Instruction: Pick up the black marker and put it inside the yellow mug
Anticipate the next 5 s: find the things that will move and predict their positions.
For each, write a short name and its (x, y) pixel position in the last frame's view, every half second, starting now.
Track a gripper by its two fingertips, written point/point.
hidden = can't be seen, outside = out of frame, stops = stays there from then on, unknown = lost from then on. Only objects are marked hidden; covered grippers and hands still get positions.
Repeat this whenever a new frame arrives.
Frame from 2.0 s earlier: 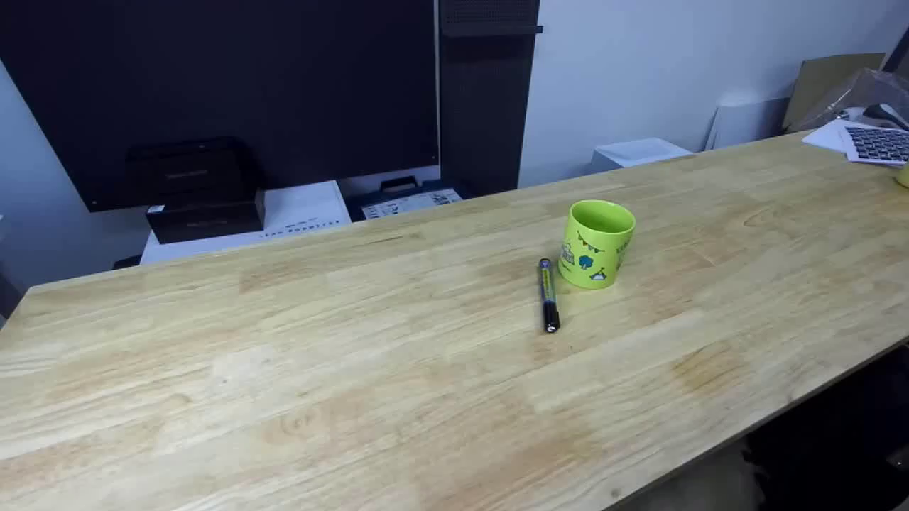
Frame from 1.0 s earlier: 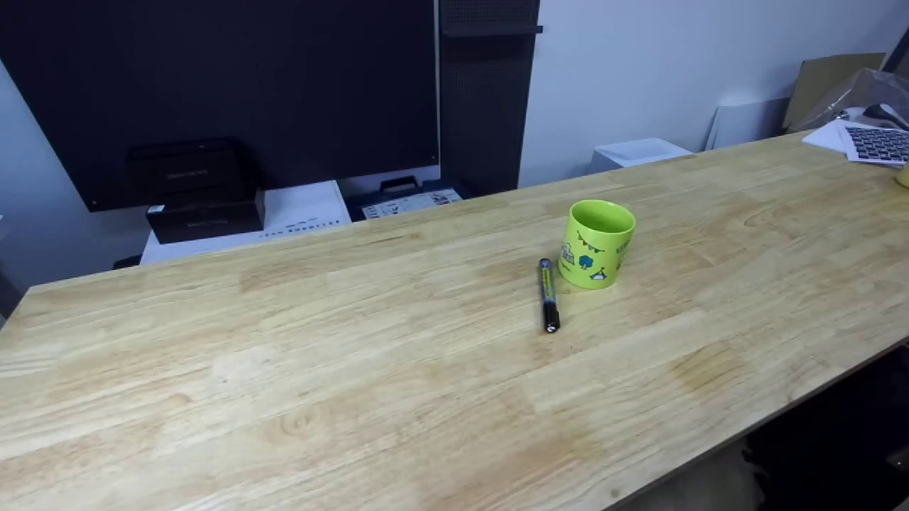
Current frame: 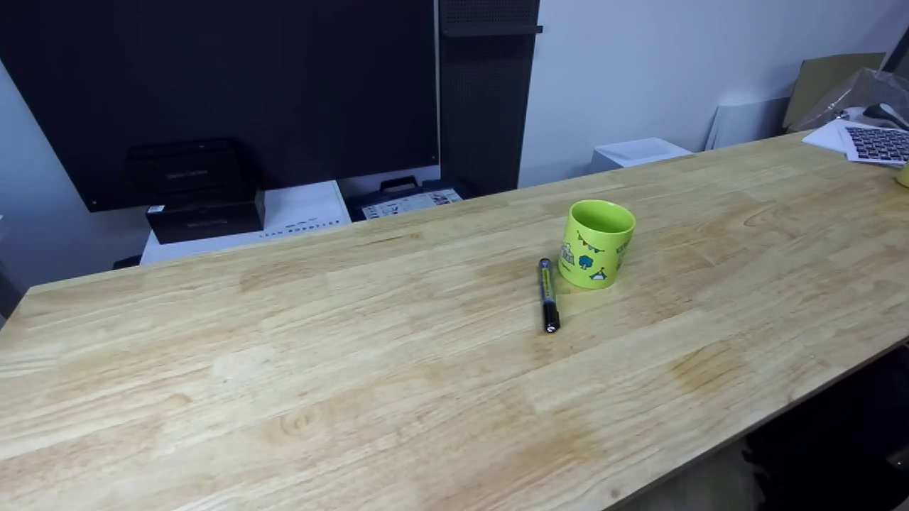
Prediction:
gripper: outside outside (745, 25)/(660, 25) (734, 36)/(652, 36) (673, 112)/(596, 109) (637, 162)/(566, 158) (618, 195)/(546, 193) (597, 243)/(529, 246) (589, 258)/(525, 263) (594, 271)/(530, 276) (588, 281)/(527, 289)

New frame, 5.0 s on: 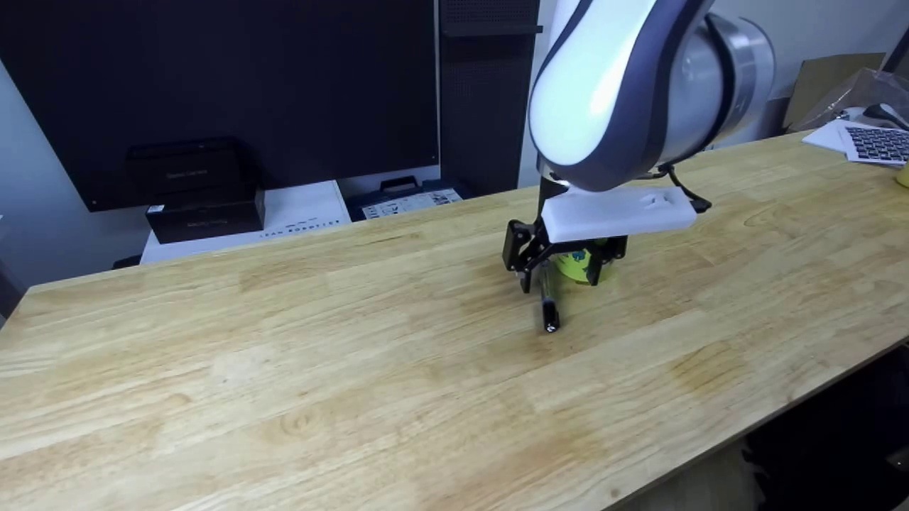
black marker: (548, 295) (541, 295) (516, 288) (500, 243) (520, 142) (571, 59) (608, 93) (617, 98) (626, 103) (640, 105) (658, 126)
gripper: (588, 281)/(527, 289) (552, 289)/(513, 294) (514, 284)/(498, 286) (494, 239)/(477, 242) (513, 141)/(491, 137) (553, 63)/(530, 50) (616, 108)/(593, 100) (675, 131)/(651, 125) (625, 132)/(601, 124) (630, 134)/(606, 125) (654, 155)/(632, 145)

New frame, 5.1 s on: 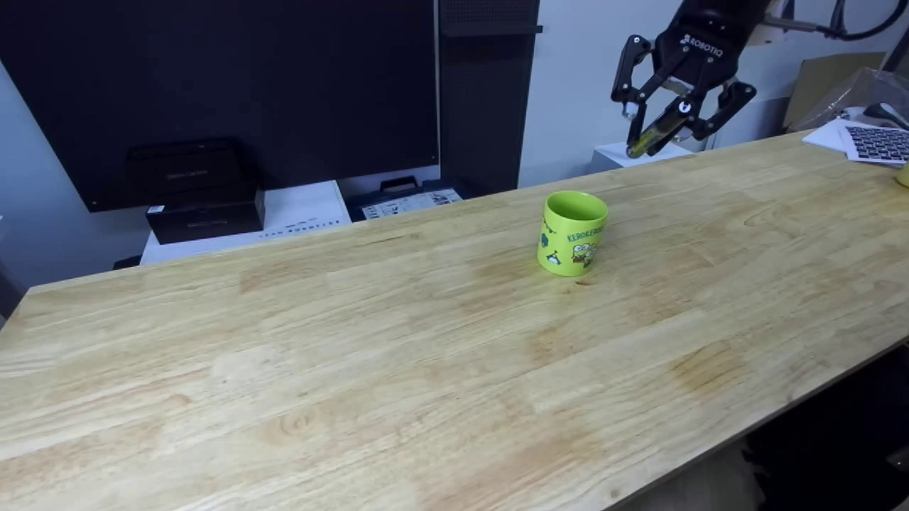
black marker: (660, 129) (624, 145) (598, 159) (585, 178) (584, 180) (584, 180) (584, 180) (584, 180) (558, 224) (539, 259) (534, 273)
gripper: (652, 158)/(631, 148) (618, 172)/(600, 163) (596, 181)/(579, 172) (582, 203)/(565, 194) (582, 205)/(566, 196) (583, 204)/(567, 195) (583, 204)/(567, 195) (584, 205)/(567, 196) (588, 206)/(567, 194) (610, 205)/(560, 176) (626, 194)/(566, 167)

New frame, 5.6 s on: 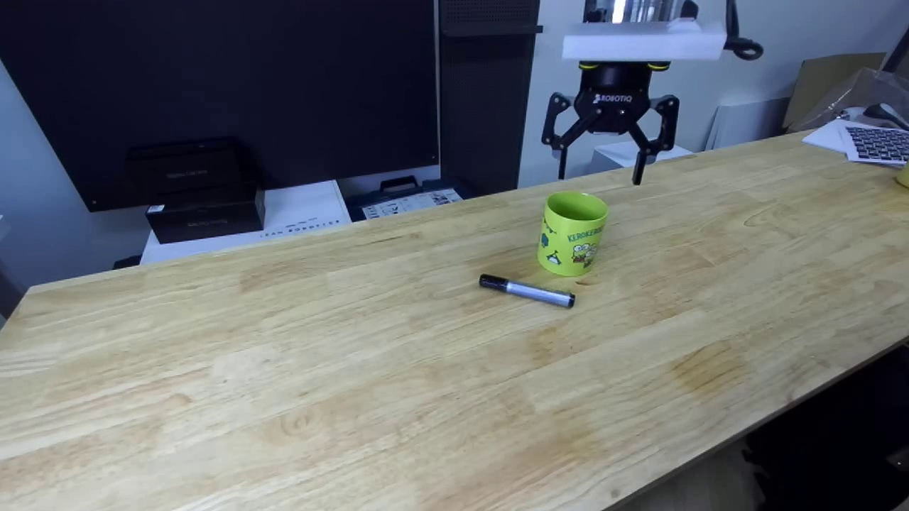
gripper: (632, 182)/(564, 178) (622, 201)/(551, 209) (635, 217)/(574, 237) (644, 220)/(588, 243) (674, 191)/(637, 234) (591, 169)/(573, 222) (552, 171)/(537, 224) (552, 171)/(537, 224) (527, 178)/(503, 228) (462, 217)/(428, 260) (450, 236)/(419, 281)

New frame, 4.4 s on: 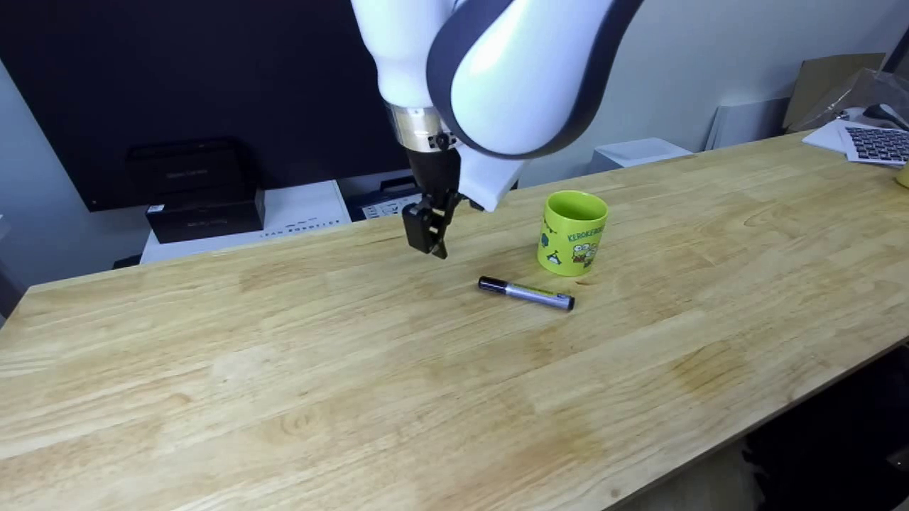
black marker: (525, 294) (525, 294) (525, 294) (525, 294) (525, 294) (525, 294) (525, 294) (518, 275) (527, 233) (545, 204) (557, 211)
gripper: (474, 209)/(440, 253) (453, 230)/(421, 275) (464, 262)/(437, 311) (502, 249)/(484, 297) (538, 267)/(523, 312) (547, 270)/(530, 314) (527, 287)/(518, 310) (510, 282)/(506, 292) (513, 224)/(507, 234) (536, 184)/(527, 191) (544, 200)/(534, 207)

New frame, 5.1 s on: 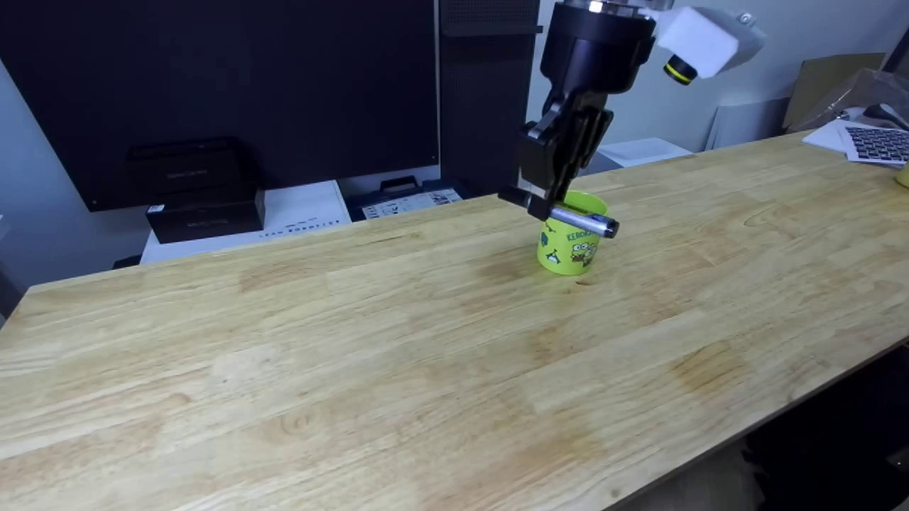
black marker: (558, 212) (627, 166) (625, 160) (618, 156) (607, 157) (594, 158) (582, 160) (581, 168) (598, 175) (603, 184) (601, 186)
gripper: (548, 207)/(538, 213) (617, 172)/(605, 174) (633, 146)/(618, 145) (611, 164)/(596, 162) (625, 169)/(610, 165) (621, 167)/(605, 161) (578, 175)/(564, 168) (572, 179)/(557, 171) (601, 184)/(587, 179) (604, 197)/(589, 191) (601, 198)/(586, 191)

